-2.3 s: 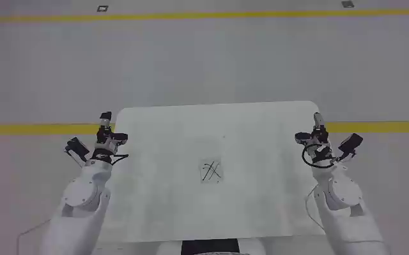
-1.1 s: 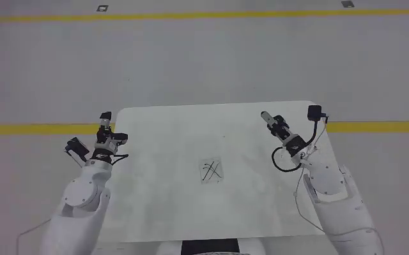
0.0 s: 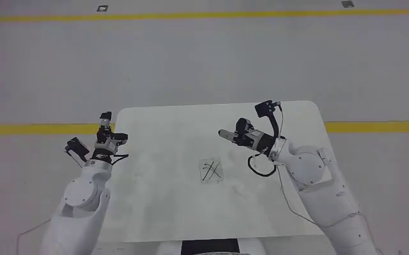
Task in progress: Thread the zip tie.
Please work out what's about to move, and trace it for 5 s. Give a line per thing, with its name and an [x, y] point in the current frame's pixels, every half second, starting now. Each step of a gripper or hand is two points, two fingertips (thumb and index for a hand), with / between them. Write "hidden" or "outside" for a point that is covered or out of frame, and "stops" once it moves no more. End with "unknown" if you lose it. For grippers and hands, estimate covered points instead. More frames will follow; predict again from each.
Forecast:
robot's right gripper: [218, 133]/[237, 124] [205, 147]/[225, 129] [192, 157]/[213, 137] [180, 173]/[199, 144] [176, 178]/[195, 150] [192, 187]/[210, 156] [192, 189]/[211, 161] [189, 189]/[210, 162] [190, 189]/[211, 163] stops

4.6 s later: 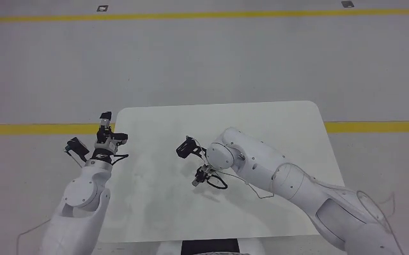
robot's right gripper: [192, 187]/[215, 161] [193, 189]/[214, 163] [193, 190]/[214, 163] [198, 184]/[215, 162] [206, 174]/[211, 168] [208, 172]/[212, 167] [210, 170]/[212, 168] stops

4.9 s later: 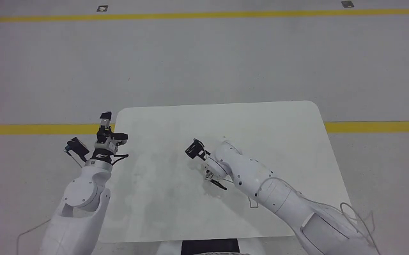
black zip tie: hidden hidden hidden hidden hidden hidden [210, 168] [205, 165] [197, 160] [186, 144] [176, 127]
robot's right gripper: [212, 169]/[214, 166] [212, 169]/[215, 166] [212, 169]/[216, 164] [214, 167]/[216, 165] [214, 168]/[215, 166] [214, 166]/[214, 166] [212, 167]/[212, 167] [203, 165]/[203, 165] [196, 162]/[196, 162] [173, 130]/[173, 130] [170, 127]/[171, 127]

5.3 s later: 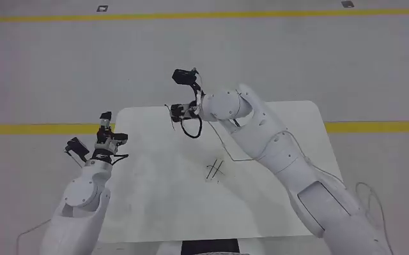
black zip tie: [171, 117] [170, 111] [169, 105] [169, 105] [169, 107] [166, 109] [161, 112] [157, 113] [154, 112] [152, 109] [150, 107]
robot's left gripper: [122, 135]/[107, 113] [122, 135]/[107, 113] [119, 129]/[128, 123] [119, 123]/[141, 125] [124, 122]/[160, 147] [125, 116]/[162, 141] [125, 115]/[161, 139] [127, 115]/[162, 138] [125, 111]/[158, 134] [133, 107]/[154, 125] [136, 106]/[152, 119]
robot's right gripper: [169, 115]/[169, 115] [169, 109]/[169, 109] [168, 103]/[168, 104] [168, 101]/[169, 101] [168, 105]/[168, 105] [162, 108]/[163, 108] [160, 110]/[160, 110] [155, 111]/[155, 111] [155, 108]/[156, 108] [151, 104]/[152, 104] [150, 104]/[150, 104]

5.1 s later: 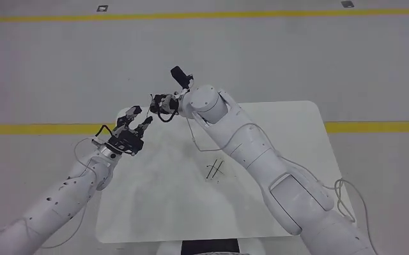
black zip tie: [150, 106] [149, 107] [148, 107] [147, 107] [140, 110] [134, 112] [138, 119] [142, 125] [146, 130] stops
robot's left gripper: [138, 106]/[152, 118] [142, 107]/[151, 115] [146, 111]/[146, 111] [145, 112]/[145, 112] [139, 114]/[139, 114] [133, 113]/[134, 113] [138, 120]/[138, 120] [147, 125]/[147, 125] [144, 134]/[144, 134] stops
robot's right gripper: [149, 104]/[150, 104] [148, 104]/[148, 104] [147, 104]/[147, 104] [143, 99]/[152, 108] [156, 88]/[179, 109] [162, 89]/[184, 110] stops

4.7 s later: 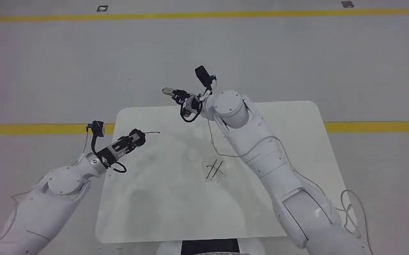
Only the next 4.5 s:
black zip tie: [147, 133] [147, 132] [146, 126] [147, 123] [142, 118] stops
robot's left gripper: [143, 133]/[143, 133] [144, 133]/[144, 133] [139, 128]/[139, 127] [141, 125]/[141, 125] [134, 119]/[134, 119] stops
robot's right gripper: [162, 89]/[184, 110] [162, 89]/[184, 110] [162, 89]/[184, 110] [162, 89]/[184, 110] [164, 92]/[175, 120] [159, 95]/[164, 126] [148, 101]/[153, 127] [147, 110]/[149, 121] [150, 114]/[151, 116] [150, 114]/[150, 118]

